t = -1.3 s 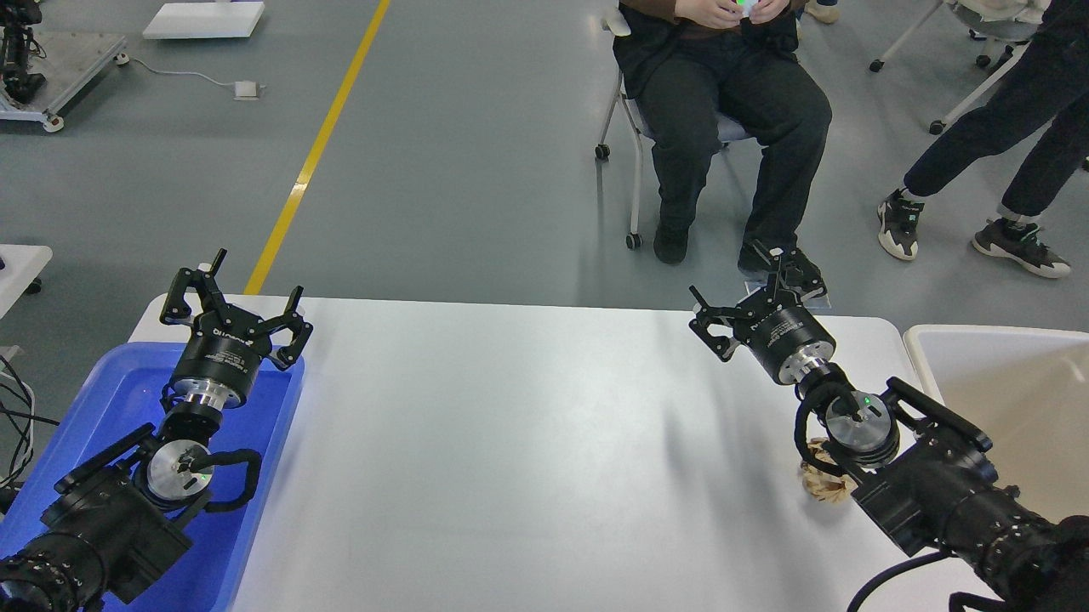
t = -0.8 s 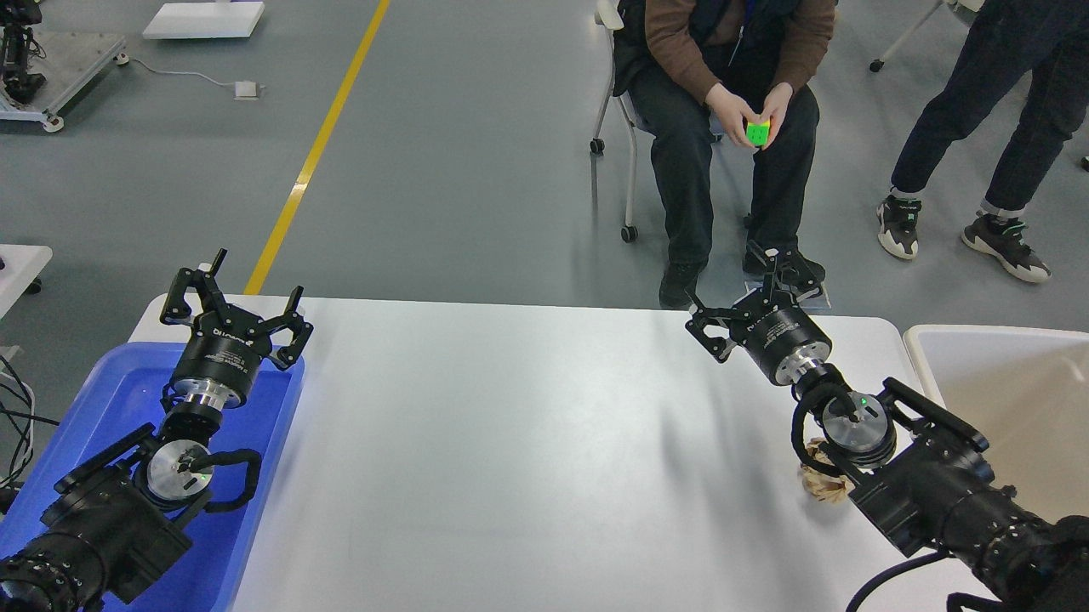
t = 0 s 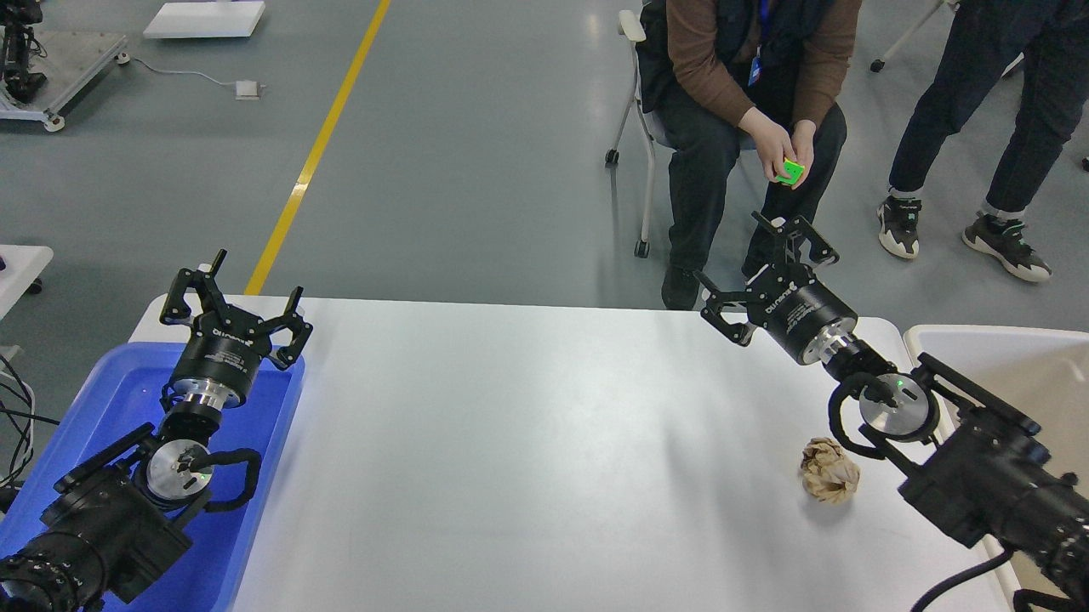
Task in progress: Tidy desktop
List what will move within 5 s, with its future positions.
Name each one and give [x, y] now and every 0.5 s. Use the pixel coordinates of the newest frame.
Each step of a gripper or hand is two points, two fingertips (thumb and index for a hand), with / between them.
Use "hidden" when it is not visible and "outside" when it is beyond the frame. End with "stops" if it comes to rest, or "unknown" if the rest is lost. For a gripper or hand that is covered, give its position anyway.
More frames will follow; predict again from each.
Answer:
crumpled brown paper ball: [829, 471] [829, 471] [829, 471] [829, 471] [828, 470] [827, 469] [829, 466] [834, 461] [860, 417] [933, 381] [1019, 349]
small puzzle cube: [790, 173] [785, 155] [779, 129] [775, 102] [778, 106] [784, 122] [791, 122] [790, 122] [787, 122] [788, 126] [790, 132]
hand on the left: [791, 158]/[781, 177] [787, 141]/[777, 159] [780, 118]/[770, 135] [771, 94]/[765, 115] [775, 99]/[769, 120] [782, 113]/[777, 135] [784, 113]/[784, 137] [782, 115]/[782, 136] [780, 116]/[778, 137] stops
hand on the right: [798, 162]/[795, 185] [795, 145]/[791, 165] [787, 117]/[787, 136] [779, 87]/[782, 111] [783, 94]/[784, 117] [790, 112]/[789, 134] [797, 112]/[795, 135] [797, 112]/[793, 136] [794, 112]/[792, 136] [795, 116]/[794, 139] [798, 120]/[797, 143]
robot's right gripper: [761, 213]/[707, 265] [775, 209]/[758, 275] [773, 322]/[810, 350] [788, 409]/[838, 409] [790, 433]/[842, 423] [788, 444]/[840, 432] [794, 452]/[838, 440] [819, 455]/[819, 455] [836, 418]/[836, 418] [912, 335]/[912, 335] [1044, 282]/[1044, 282]

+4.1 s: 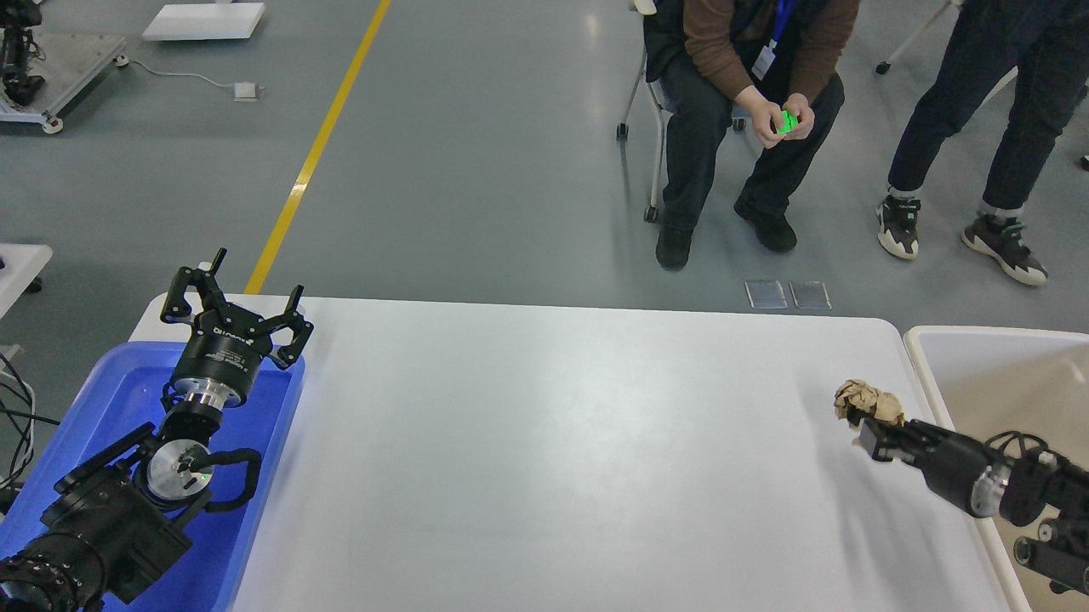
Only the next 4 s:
crumpled brown paper ball: [868, 405] [954, 373] [1040, 342] [1085, 354] [1065, 422] [1063, 455] hidden hidden hidden
small puzzle cube: [786, 122] [788, 128] [790, 133] [790, 136] [784, 135] [781, 144] stops
hand on the right: [793, 112]/[791, 136] [796, 117]/[795, 140] [798, 122]/[798, 144] [799, 124]/[800, 146] [789, 121]/[793, 145] [791, 134]/[787, 156] stops
robot's right gripper: [849, 401]/[849, 401] [938, 314]/[938, 314] [1071, 291]/[1071, 291] outside [1074, 423]/[1074, 423] [1081, 425]/[1075, 481] outside/[1080, 480] outside/[1085, 386] [1032, 194]/[961, 245]

